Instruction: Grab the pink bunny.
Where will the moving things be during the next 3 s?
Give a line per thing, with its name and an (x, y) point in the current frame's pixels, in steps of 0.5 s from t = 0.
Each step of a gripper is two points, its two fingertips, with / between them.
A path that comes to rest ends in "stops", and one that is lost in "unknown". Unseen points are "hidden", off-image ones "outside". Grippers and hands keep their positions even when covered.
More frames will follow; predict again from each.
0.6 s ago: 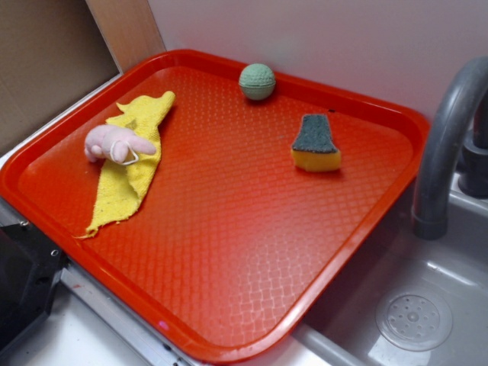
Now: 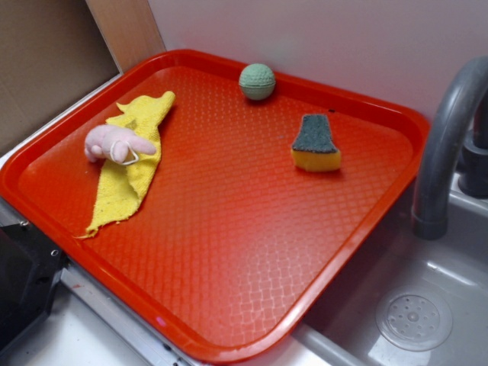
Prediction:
pink plush bunny: (116, 144) (116, 144) (116, 144) (116, 144) (112, 151) (102, 166) (90, 166)
robot's right gripper: outside (1, 27)/(65, 3) (41, 70)/(103, 43) (73, 111)/(129, 90) (85, 134)/(140, 115) (76, 169)/(131, 153) (80, 161)/(117, 151)

